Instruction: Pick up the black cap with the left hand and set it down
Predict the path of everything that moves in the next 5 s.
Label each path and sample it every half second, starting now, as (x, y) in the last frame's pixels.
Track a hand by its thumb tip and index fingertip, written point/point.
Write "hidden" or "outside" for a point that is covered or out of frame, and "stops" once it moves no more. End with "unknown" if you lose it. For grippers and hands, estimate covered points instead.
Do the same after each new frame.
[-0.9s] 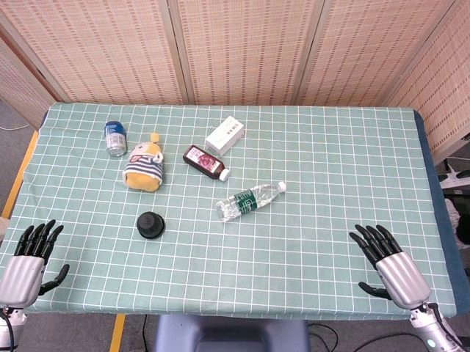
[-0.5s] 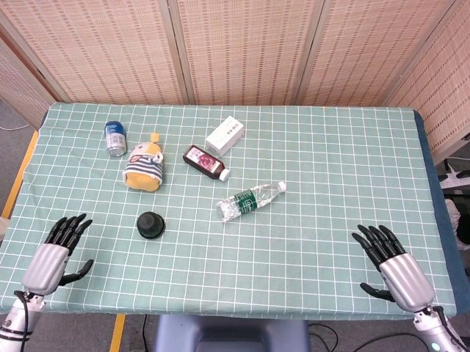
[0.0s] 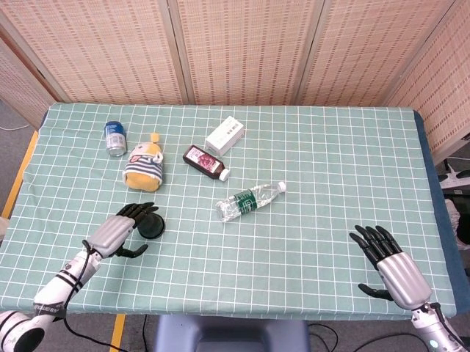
black dice cup cap: (150, 224) (150, 224) (150, 224) (151, 224) (151, 224) (149, 225) (144, 228) (149, 219) (154, 204) (148, 189) (148, 215)
black round base with dice: (151, 226) (151, 226) (151, 226) (152, 226) (152, 226) (151, 227) (145, 230) (152, 221) (160, 206) (162, 189) (154, 217)
left robot hand: (147, 246)/(158, 208) (150, 240)/(162, 206) (146, 240)/(160, 207) (146, 239)/(162, 207) (147, 239)/(163, 208) (144, 238)/(158, 211) (139, 241)/(152, 214) (147, 233)/(156, 205) (154, 218)/(157, 189) (149, 202)/(144, 174) (147, 229)/(158, 201)
right robot hand: (358, 285)/(350, 234) (361, 282)/(354, 230) (363, 278)/(358, 227) (363, 277)/(359, 225) (363, 278)/(358, 227) (364, 277)/(358, 226) (364, 279)/(359, 227) stops

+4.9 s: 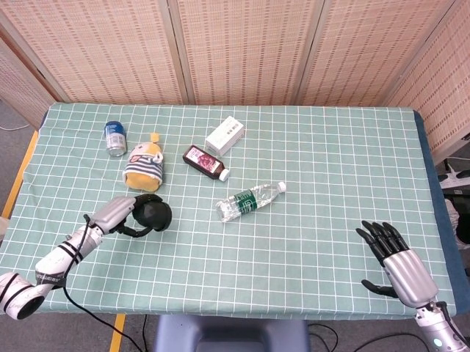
black dice cup cap: (152, 214) (133, 219) (128, 223) (134, 224) (138, 223) (138, 224) (138, 224) (139, 223) (131, 218) (119, 215) (113, 215)
black round base with dice: (159, 216) (136, 220) (130, 224) (137, 225) (140, 225) (140, 225) (140, 225) (141, 224) (145, 217) stops
left robot hand: (151, 228)/(162, 200) (129, 234)/(142, 204) (123, 238)/(137, 209) (129, 238)/(146, 206) (133, 237)/(150, 205) (134, 239)/(150, 207) (134, 237)/(150, 204) (134, 236)/(147, 208) (126, 230)/(137, 203) (116, 228)/(125, 200) (107, 228)/(117, 196)

